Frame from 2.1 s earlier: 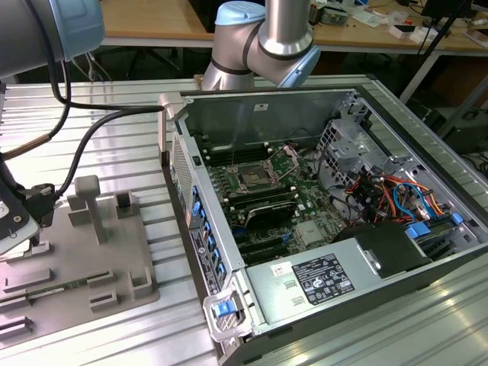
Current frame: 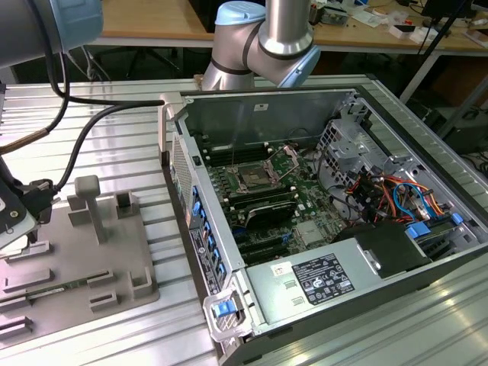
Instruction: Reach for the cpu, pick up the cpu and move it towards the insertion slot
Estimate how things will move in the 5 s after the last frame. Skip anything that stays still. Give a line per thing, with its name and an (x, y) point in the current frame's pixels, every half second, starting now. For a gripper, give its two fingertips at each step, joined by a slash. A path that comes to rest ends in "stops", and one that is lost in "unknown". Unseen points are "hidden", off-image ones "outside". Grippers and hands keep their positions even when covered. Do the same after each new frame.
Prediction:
square silver CPU: (5, 240) (5, 239) (4, 239) (3, 238) (3, 237) (3, 236) (2, 235) (2, 233) (1, 231) (1, 229) (0, 227)
gripper: (26, 240)/outside (26, 240)/outside (25, 239)/outside (25, 238)/outside (25, 238)/outside (24, 237)/outside (23, 236)/outside (23, 235)/outside (22, 235)/outside (21, 232)/outside (18, 229)/outside

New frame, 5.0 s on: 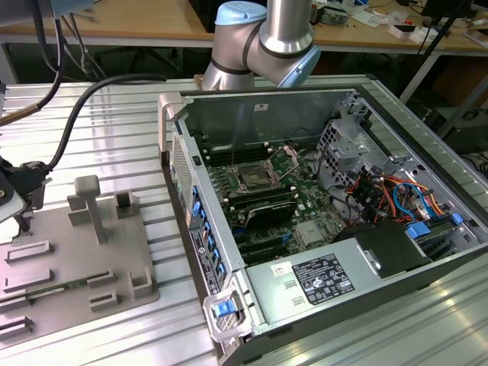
square silver CPU: (0, 227) (0, 226) (0, 224) (0, 223) (0, 222) (0, 220) (0, 218) (0, 217) (0, 215) stops
gripper: (18, 229)/outside (17, 227)/outside (16, 226)/outside (15, 225)/outside (14, 223)/outside (13, 222)/outside (12, 221)/outside (11, 219)/outside (9, 216)/outside (8, 214)/outside (7, 213)/outside

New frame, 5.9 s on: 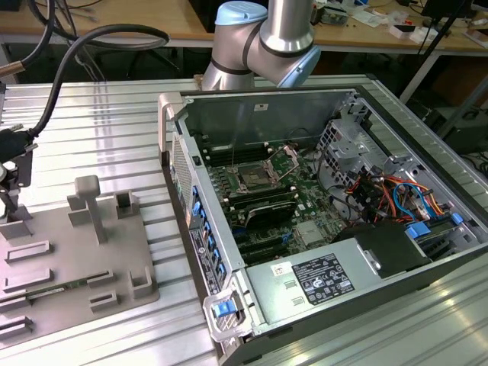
gripper: (4, 210)/outside (3, 208)/outside (2, 206)/outside (0, 204)/outside outside outside outside outside outside outside outside

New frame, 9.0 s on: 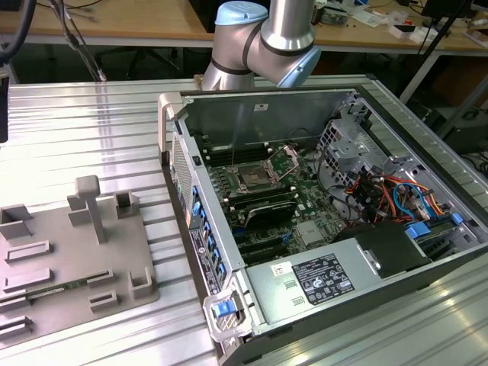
gripper: outside outside outside outside outside (3, 171)/outside (10, 170)/outside (14, 170)/outside (18, 169)/outside (21, 169)/outside (25, 168)/outside

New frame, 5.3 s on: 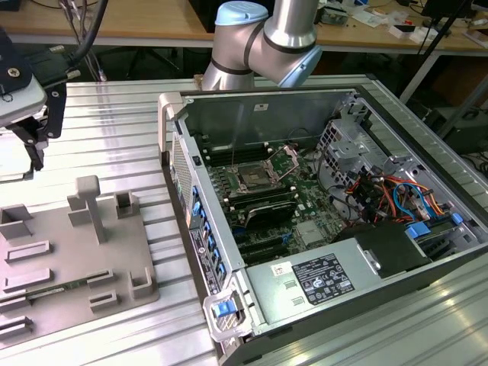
square silver CPU: (6, 165) (11, 164) (16, 164) (20, 163) (24, 163) (29, 162) (34, 162) (39, 162) (44, 161) (50, 160) (53, 159)
gripper: (28, 168)/outside (32, 167)/outside (36, 167)/outside (41, 166)/outside (44, 166)/outside (49, 165)/outside (54, 164)/(5, 171) (58, 164)/(9, 170) (62, 163)/(13, 170) (69, 162)/(21, 169) (72, 162)/(24, 168)

